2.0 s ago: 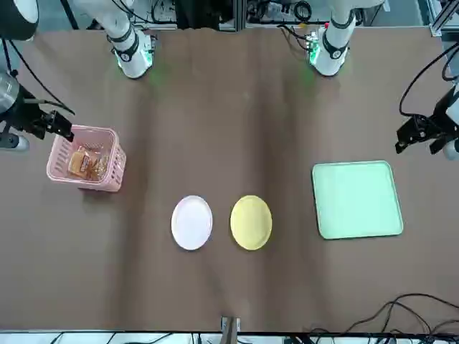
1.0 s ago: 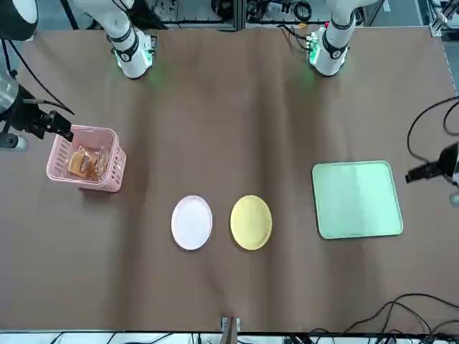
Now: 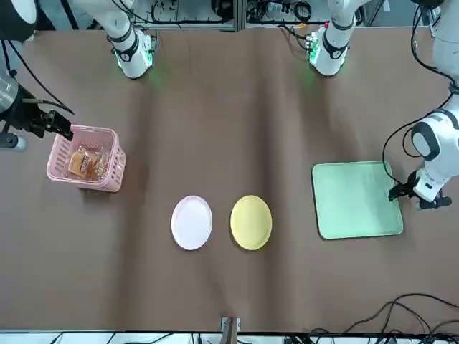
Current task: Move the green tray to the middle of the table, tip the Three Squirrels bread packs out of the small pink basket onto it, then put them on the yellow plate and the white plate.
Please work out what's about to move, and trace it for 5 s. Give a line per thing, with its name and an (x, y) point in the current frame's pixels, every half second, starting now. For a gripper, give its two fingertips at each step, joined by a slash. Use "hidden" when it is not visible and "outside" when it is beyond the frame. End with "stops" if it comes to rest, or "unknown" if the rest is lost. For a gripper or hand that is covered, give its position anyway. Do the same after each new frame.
green tray: (357, 200) (357, 200) (358, 204) (356, 199) (344, 166) (319, 155) (280, 153) (248, 149) (229, 147) (224, 151) (224, 151)
left gripper: (71, 140)/(73, 135) (71, 140)/(73, 135) (71, 140)/(73, 134) (71, 140)/(73, 134) (71, 139)/(73, 133) (71, 139)/(73, 133) (71, 139)/(73, 133) (71, 139)/(73, 133) (71, 139)/(73, 133) (76, 140)/(79, 134) (91, 143)/(94, 137)
right gripper: (389, 193)/(390, 201) (392, 196)/(392, 201) (395, 196)/(396, 200) (393, 191)/(394, 196) (382, 166)/(382, 170) (356, 161)/(356, 165) (317, 158)/(317, 162) (282, 149)/(282, 153) (262, 144)/(262, 148) (257, 145)/(257, 149) (260, 154)/(260, 162)

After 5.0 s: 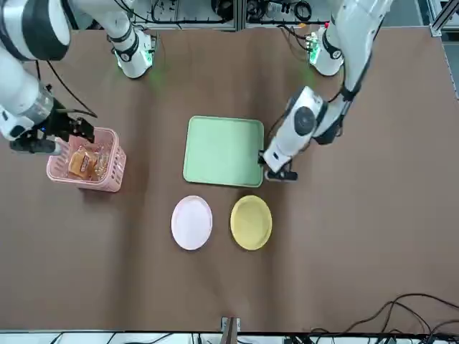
left gripper: (91, 143)/(94, 137) (108, 144)/(112, 136) (111, 148)/(115, 140) (118, 158)/(122, 149) (123, 160)/(127, 152) (127, 162)/(130, 153) (124, 163)/(127, 154) (115, 163)/(118, 155) (113, 164)/(115, 155) (112, 166)/(115, 157) (110, 167)/(113, 158)
right gripper: (260, 154)/(260, 162) (311, 173)/(312, 183) (354, 176)/(356, 187) (367, 179)/(369, 190) (378, 180)/(380, 191) (376, 174)/(378, 183) (369, 168)/(371, 177) (365, 166)/(368, 175) (364, 167)/(366, 176) stops

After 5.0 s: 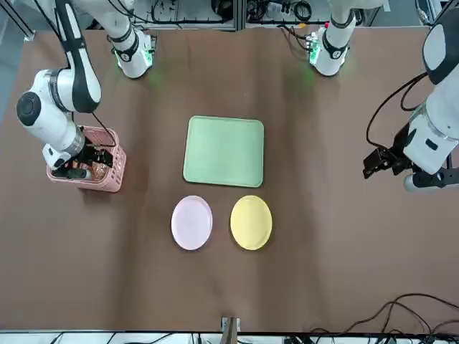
left gripper: (110, 167)/(113, 158) (118, 165)/(121, 156) (125, 162)/(128, 154) (125, 161)/(128, 152) (123, 161)/(126, 153) (124, 162)/(126, 154) (125, 162)/(128, 154) (124, 161)/(126, 152) (122, 159)/(124, 151) (121, 155)/(123, 147) (122, 153)/(124, 145)

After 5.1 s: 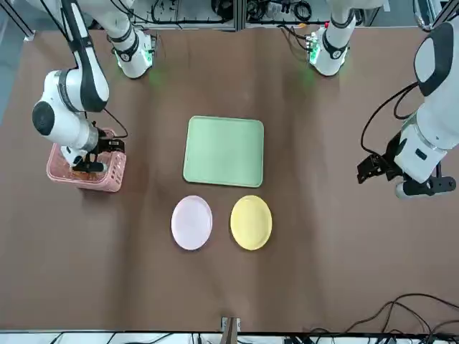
small pink basket: (87, 158) (87, 158) (86, 160) (86, 162) (105, 159) (129, 155) (155, 151) (182, 147) (210, 144) (228, 143) (232, 144)
orange bread pack: (82, 163) (82, 163) (82, 164) (80, 166) (98, 162) (120, 157) (144, 152) (169, 148) (195, 144) (211, 143) (214, 147)
orange bread pack: (98, 164) (98, 164) (98, 165) (97, 167) (113, 162) (135, 156) (157, 152) (179, 152) (201, 152) (215, 152) (217, 156)
left gripper: (123, 153)/(124, 145) (124, 155)/(125, 148) (121, 155)/(123, 151) (119, 156)/(121, 151) (136, 146)/(138, 142) (157, 134)/(160, 130) (178, 125)/(182, 121) (200, 122)/(203, 118) (221, 118)/(224, 115) (234, 117)/(237, 114) (236, 120)/(239, 117)
right gripper: (358, 174)/(359, 183) (358, 174)/(359, 183) (357, 174)/(358, 183) (354, 174)/(356, 183) (352, 173)/(354, 183) (350, 173)/(352, 182) (349, 173)/(351, 182) (348, 173)/(350, 182) stops

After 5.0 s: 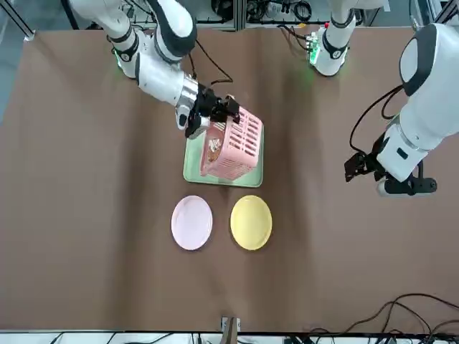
small pink basket: (232, 144) (234, 141) (239, 136) (243, 132) (245, 128) (241, 134) (241, 133) (242, 133) (245, 132) (247, 131) (245, 135)
orange bread pack: (214, 147) (199, 158) stops
orange bread pack: (217, 156) hidden hidden hidden hidden hidden hidden hidden hidden (229, 155) (227, 154)
left gripper: (236, 120)/(239, 117) (235, 119)/(238, 115) (239, 112)/(241, 108) (240, 106)/(242, 102) (238, 101)/(240, 97) (235, 107)/(237, 104) (235, 105)/(236, 102) (235, 105)/(236, 101) (236, 104)/(237, 101) (236, 105)/(237, 101) (233, 109)/(235, 105)

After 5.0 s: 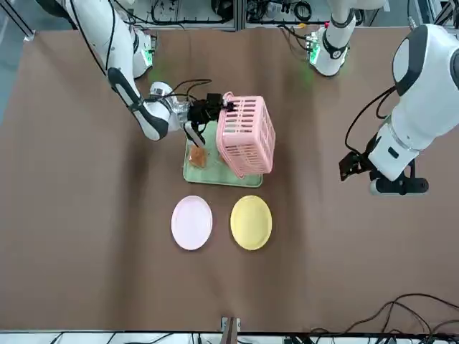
small pink basket: (245, 135) (238, 140) (234, 137) (234, 137) (238, 136) (242, 135) (245, 136) (248, 137) (251, 138) (254, 139) (255, 139)
left gripper: (233, 109)/(235, 105) (224, 114)/(225, 110) (219, 111)/(219, 107) (220, 110)/(221, 106) (223, 109)/(223, 105) (226, 109)/(227, 106) (228, 110)/(229, 106) (231, 111)/(232, 108) (234, 112)/(235, 109) (237, 113)/(238, 110) (239, 114)/(240, 110)

